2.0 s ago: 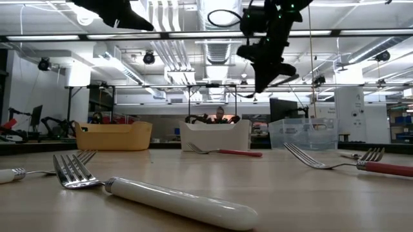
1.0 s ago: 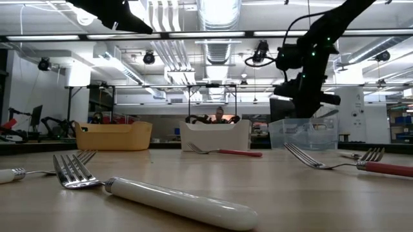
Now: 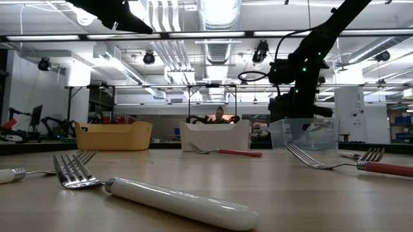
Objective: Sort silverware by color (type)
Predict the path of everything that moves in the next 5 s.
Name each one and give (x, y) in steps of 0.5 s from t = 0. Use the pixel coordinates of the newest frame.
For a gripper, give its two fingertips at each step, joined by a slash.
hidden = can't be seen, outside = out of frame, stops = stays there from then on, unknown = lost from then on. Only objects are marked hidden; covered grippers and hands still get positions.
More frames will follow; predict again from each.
gray-handled fork: (307, 133) (307, 138) (306, 142) stops
robot's left gripper: (150, 30)/(151, 32) (150, 30)/(151, 32) (145, 44)/(146, 44) (122, 79)/(124, 73) (5, 108)/(12, 101) outside outside outside outside outside (2, 126)/(2, 126)
robot's right gripper: (296, 140)/(296, 140) (293, 139)/(298, 139) (281, 108)/(288, 109) (261, 81)/(266, 82) (255, 72)/(259, 73) (248, 64)/(252, 63) (251, 72)/(254, 70) (244, 64)/(248, 62) (244, 65)/(247, 64) stops

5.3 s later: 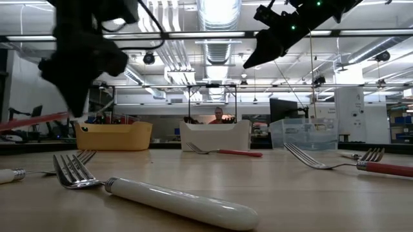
red-handled fork: (55, 117) (90, 110) (126, 104) (122, 117) (116, 129) hidden hidden hidden hidden hidden hidden
robot's left gripper: (79, 116)/(79, 116) (148, 99)/(148, 99) (142, 98)/(142, 98) (129, 117)/(129, 117) (122, 132)/(122, 132) (120, 141)/(120, 141) (120, 141)/(120, 142) (136, 112)/(136, 112) (148, 78)/(149, 78) (150, 70)/(151, 69) (151, 73)/(152, 73)
robot's right gripper: (244, 68)/(246, 67) (236, 61)/(238, 61) (244, 68)/(245, 68) (247, 71)/(248, 71) (247, 72)/(248, 72) (247, 72)/(248, 72) (247, 72)/(248, 72) (251, 80)/(253, 81) (253, 62)/(255, 64) (284, 65)/(285, 67) (325, 90)/(322, 91)

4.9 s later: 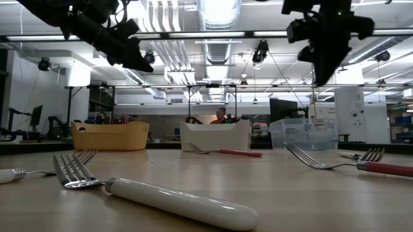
white-handled fork: (361, 156) (361, 156) (361, 156) (361, 156) (350, 155) (324, 137) (294, 114) (250, 79) (210, 67) (208, 56) (206, 54)
robot's left gripper: (151, 72)/(152, 71) (153, 79)/(155, 79) (157, 76)/(158, 76) (157, 76)/(158, 76) (157, 76)/(158, 76) (157, 76)/(158, 76) (158, 74)/(159, 74) (159, 69)/(161, 69) (165, 57)/(166, 57) (175, 45)/(177, 45) (196, 52)/(199, 52)
robot's right gripper: (323, 85)/(321, 86) (329, 104)/(325, 104) (348, 126)/(331, 126) (365, 155)/(348, 156) (356, 162)/(349, 162) (351, 158)/(346, 157) (302, 118)/(300, 118) (243, 74)/(243, 74) (207, 60)/(208, 60) (209, 47)/(210, 48) (210, 47)/(211, 48)

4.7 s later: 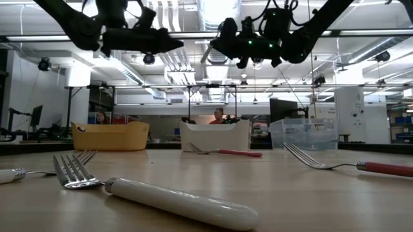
white-handled fork: (207, 52) (206, 56) (202, 57) (195, 56) (189, 66) (187, 71) (193, 76) (205, 85) (216, 94) (215, 113) (216, 122)
robot's left gripper: (182, 44)/(184, 44) (201, 57)/(206, 57) (205, 61)/(208, 61) (197, 65)/(197, 64) (181, 83)/(181, 82) (183, 81)/(183, 81) (184, 80)/(184, 80) (184, 79)/(185, 77) (176, 82)/(178, 80) (170, 77)/(172, 77) (169, 77)/(172, 77)
robot's right gripper: (212, 44)/(212, 46) (210, 49)/(211, 50) (206, 52)/(207, 53) (205, 59)/(209, 64) (215, 66)/(218, 68) (206, 58)/(208, 61) (204, 56)/(204, 56) (210, 61)/(210, 61) (226, 84)/(227, 84) (225, 106)/(225, 106) (222, 112)/(222, 113)

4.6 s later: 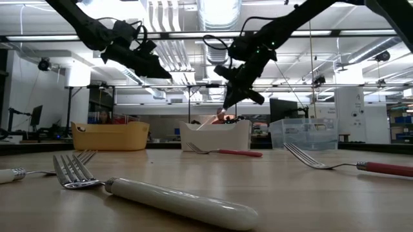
white-handled fork: (214, 117) (216, 124) (217, 131) hidden hidden hidden hidden hidden hidden hidden hidden
red-handled fork: (226, 151) (226, 151) (226, 151) (226, 151) (226, 151) (226, 151) (226, 151) (226, 151) (226, 149) (226, 146) (163, 138)
robot's left gripper: (169, 77)/(172, 77) (169, 77)/(172, 77) (169, 78)/(172, 77) (169, 81)/(171, 80) (173, 91)/(175, 88) (179, 87)/(181, 82) (177, 42)/(177, 35) (163, 22)/(161, 13) (157, 17)/(155, 8) (158, 26)/(158, 19) (157, 35)/(157, 28)
robot's right gripper: (224, 108)/(225, 109) (221, 112)/(221, 113) (226, 116)/(230, 118) (233, 118)/(240, 121) (232, 99)/(237, 102) (236, 93)/(240, 97) (239, 118)/(245, 120) (234, 144)/(240, 143) (239, 167)/(243, 165) (236, 147)/(238, 147) (210, 93)/(212, 94)

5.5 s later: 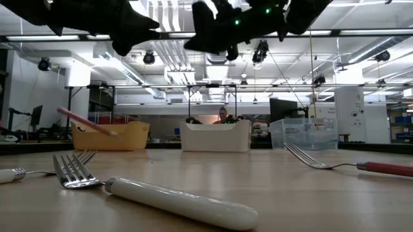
red-handled fork: (100, 129) (58, 153) (35, 157) (48, 157) (82, 156) (98, 155) (100, 155) (107, 154) (121, 142) (127, 115) (116, 106)
robot's left gripper: (159, 35)/(159, 27) (134, 88)/(133, 80) (75, 119)/(62, 114) (54, 155)/(36, 155) (110, 135)/(102, 140) (121, 134)/(109, 139) (110, 151)/(99, 154) (110, 159)/(99, 162) (108, 156)/(106, 156) (124, 113)/(123, 113) (113, 107)/(113, 107)
robot's right gripper: (185, 48)/(185, 48) (190, 69)/(190, 69) (192, 65)/(192, 65) (192, 64)/(192, 64) (193, 64)/(194, 65) (227, 56)/(227, 56) (247, 48)/(247, 48) (250, 67)/(250, 67) (244, 63)/(244, 63) (235, 50)/(235, 50) (234, 50)/(234, 50)

